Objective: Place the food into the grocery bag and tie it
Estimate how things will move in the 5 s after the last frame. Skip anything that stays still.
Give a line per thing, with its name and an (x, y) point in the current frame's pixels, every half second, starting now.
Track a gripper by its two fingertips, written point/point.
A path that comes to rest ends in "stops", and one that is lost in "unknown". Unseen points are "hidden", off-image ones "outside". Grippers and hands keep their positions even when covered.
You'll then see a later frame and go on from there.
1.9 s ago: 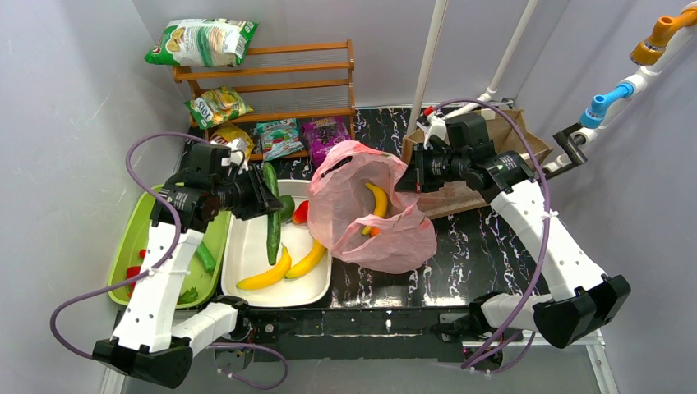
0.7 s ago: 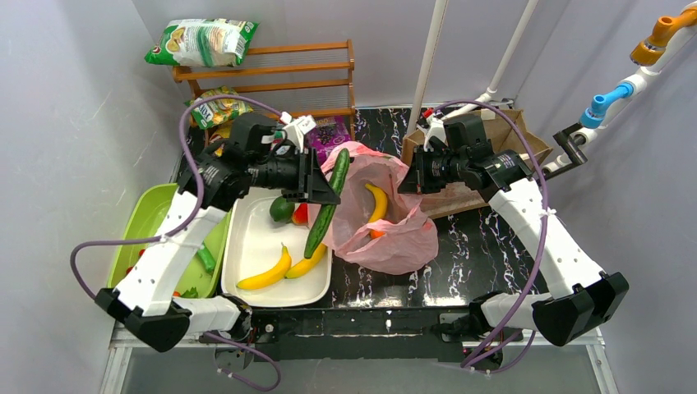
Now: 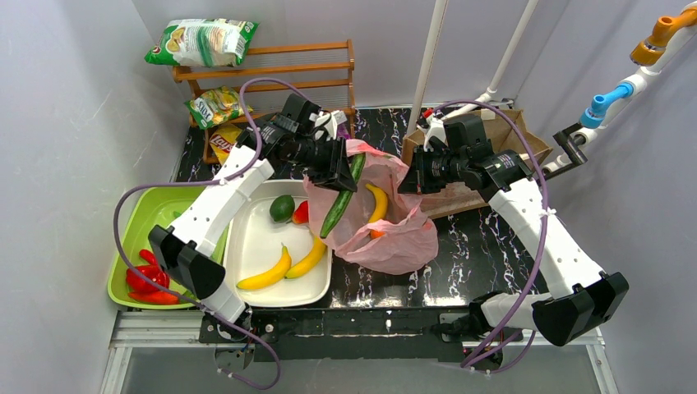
pink plastic grocery bag: (371, 208) (370, 207) (371, 208) (370, 208) (370, 208) (368, 209) (363, 215) (362, 219) stops
dark green cucumber: (344, 196) (354, 192) (360, 208) (362, 214) (362, 215) (361, 216) (361, 218) (360, 221) (360, 224) stops
yellow banana: (378, 207) (378, 207) (379, 208) (379, 209) (379, 210) (379, 211) (377, 214) (376, 218) stops
robot's left gripper: (350, 191)/(356, 190) (355, 177)/(370, 173) (344, 179)/(373, 171) (252, 175)/(286, 161) (189, 232)/(223, 210) (171, 243)/(198, 220) (159, 262)/(190, 241) (143, 279)/(173, 257) (139, 282)/(172, 268) (132, 276)/(162, 266) (137, 273)/(156, 265)
robot's right gripper: (399, 188)/(399, 188) (399, 188)/(399, 188) (398, 188)/(398, 188) (398, 189)/(398, 189) (396, 190)/(396, 190) (393, 194)/(393, 194) (381, 208)/(381, 208) (381, 212)/(381, 212) (383, 219)/(383, 219) stops

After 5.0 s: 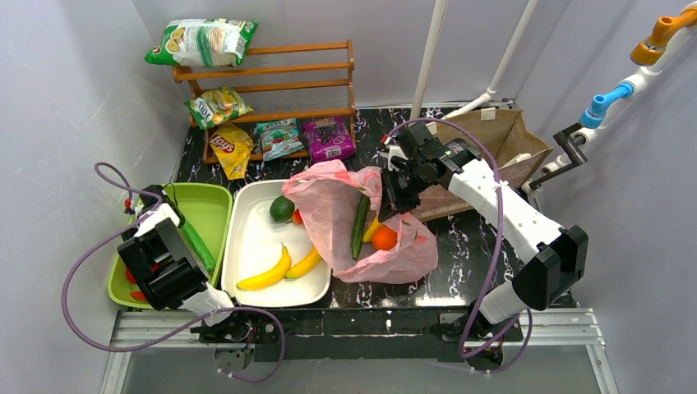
dark green cucumber: (359, 226) (359, 226) (359, 225) (359, 224) (359, 224) (359, 223) (359, 223) (358, 222) (358, 221) (367, 214) (369, 224)
red bell pepper: (143, 274) (148, 260) hidden hidden hidden (301, 194) (341, 203) (349, 206) (356, 239) (368, 245) (375, 244)
robot's left gripper: (135, 274)/(154, 267) (143, 268)/(162, 256) (162, 246)/(177, 229) (205, 232)/(217, 214) (228, 208)/(241, 191) (263, 203)/(279, 191) (305, 213)/(319, 210) (332, 216)/(347, 215) (336, 214)/(352, 213) (337, 217)/(363, 215) (310, 180)/(342, 187)
robot's right gripper: (379, 219)/(379, 219) (380, 215)/(380, 215) (380, 214)/(380, 214) (380, 211)/(380, 211) (380, 211)/(380, 211) (380, 206)/(380, 206) (383, 203)/(383, 203) (382, 198)/(382, 198) stops

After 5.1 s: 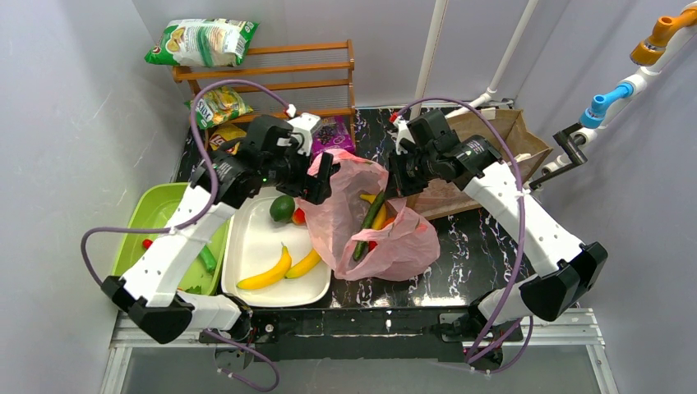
pink plastic grocery bag: (368, 218) (369, 218) (367, 217) (365, 221) (372, 213) (382, 209) (384, 201) (382, 197) (385, 187) (353, 180) (311, 194)
dark green cucumber: (369, 225) (368, 227) (357, 234) (355, 237) (354, 236) hidden hidden hidden (367, 204) hidden hidden
red bell pepper: (377, 244) (377, 245) (378, 253) (374, 255) (374, 258) (378, 256) (383, 247) (382, 242) (388, 228) (373, 216) (340, 220)
yellow banana: (378, 214) (375, 215) (352, 217) (350, 221) (354, 227) hidden hidden hidden (368, 205) hidden hidden
round orange fruit: (390, 227) (390, 228) (376, 230) (372, 239) (373, 239) (377, 235) (378, 227) (377, 223) (385, 214) (361, 208) (321, 217)
robot's left gripper: (298, 180)/(331, 193) (317, 197)/(318, 198) (327, 183)/(328, 184) (333, 185)/(334, 185) (357, 161)/(358, 160) (373, 133)/(374, 132) (372, 122)/(373, 121) (373, 121)/(373, 120) (359, 110)/(360, 109) (291, 120)/(292, 119) (267, 165)/(268, 164)
robot's right gripper: (385, 196)/(385, 196) (387, 197)/(387, 197) (382, 178)/(382, 178) (379, 172)/(380, 172) (410, 169)/(440, 170) (440, 201)/(462, 218) (419, 209)/(436, 231) (417, 213)/(420, 217) (418, 167)/(418, 167) (378, 124)/(378, 124) (315, 143)/(315, 143)

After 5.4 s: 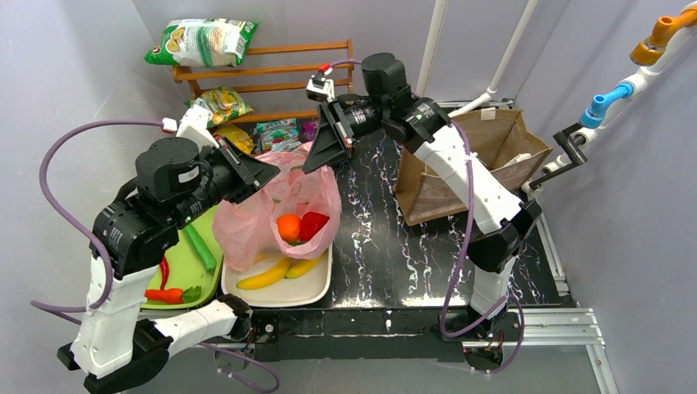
pink plastic grocery bag: (279, 207) (278, 216) (267, 240) (268, 241) stops
dark green cucumber: hidden (288, 235) (261, 266) (269, 272) stops
red bell pepper: (313, 225) (312, 232) (291, 264) stops
round orange fruit: (290, 226) (287, 233) (277, 259) (280, 257) stops
robot's left gripper: (277, 168)/(278, 167) (274, 178)/(275, 177) (244, 197)/(246, 196) (239, 202)/(265, 197) (214, 222)/(231, 226) (258, 215)/(268, 223) (241, 209)/(249, 215) (262, 192)/(274, 201) (271, 189)/(292, 208) (278, 183)/(299, 203) (289, 180)/(303, 194)
robot's right gripper: (302, 167)/(302, 167) (284, 187)/(284, 187) (258, 193)/(258, 193) (268, 207)/(268, 207) (268, 206)/(268, 206) (277, 212)/(277, 212) stops

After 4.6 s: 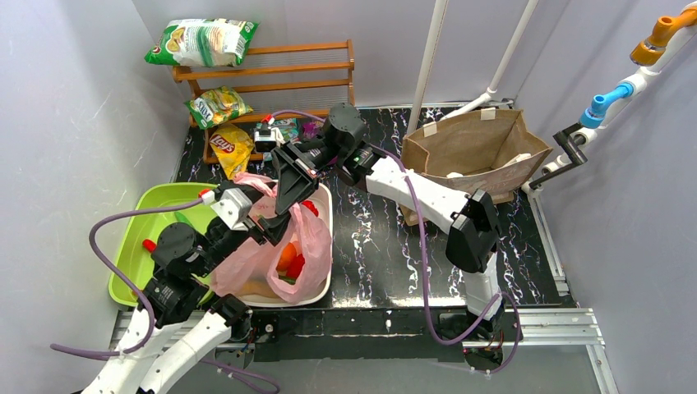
robot's left gripper: (278, 183)/(299, 204) (290, 182)/(301, 194) (300, 178)/(306, 185) (304, 184)/(305, 185) (299, 189)/(300, 190) (303, 183)/(304, 184) (297, 180)/(298, 181) (290, 177)/(291, 177) (279, 175)/(280, 175) (275, 178)/(276, 178) (271, 180)/(272, 180)
robot's right gripper: (274, 213)/(274, 213) (277, 211)/(277, 211) (282, 212)/(282, 212) (281, 205)/(281, 217) (291, 169)/(296, 187) (303, 177)/(309, 187) (310, 189)/(314, 193) (304, 192)/(308, 195) (286, 192)/(292, 194) (272, 193)/(279, 194) (259, 192)/(267, 193)

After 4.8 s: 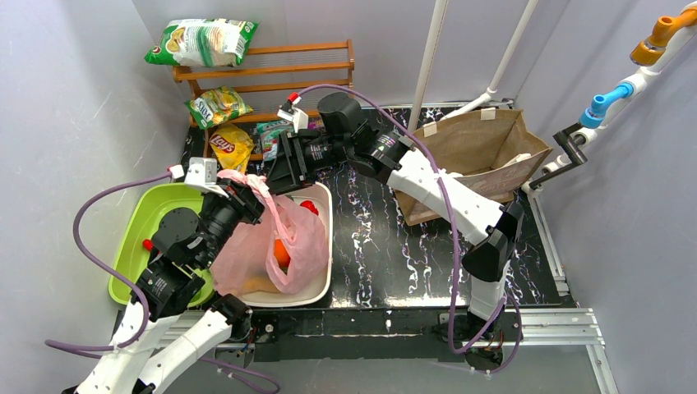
pink plastic grocery bag: (270, 236) (271, 236) (272, 239) (273, 238) (282, 236) (293, 240) (304, 233) (335, 240) (360, 255) stops
dark green cucumber: (276, 264) (277, 264) (282, 264) hidden hidden hidden hidden hidden hidden (376, 267) (376, 267)
red bell pepper: (292, 260) (292, 259) (296, 257) (305, 252) hidden hidden hidden hidden hidden hidden hidden
robot's left gripper: (271, 180)/(272, 180) (270, 182)/(271, 182) (266, 203)/(267, 203) (268, 207)/(269, 208) (261, 216)/(262, 216) (268, 234)/(269, 235) (265, 231)/(265, 232) (328, 201)/(329, 202) (337, 222)/(338, 222) stops
robot's right gripper: (260, 193)/(267, 193) (266, 197)/(266, 197) (267, 193)/(267, 193) (288, 187)/(288, 187) (309, 165)/(309, 165) (330, 168)/(330, 168) (334, 159)/(334, 159) (406, 181)/(406, 181) (397, 233)/(405, 232) (389, 227)/(405, 223) (392, 227)/(399, 227)

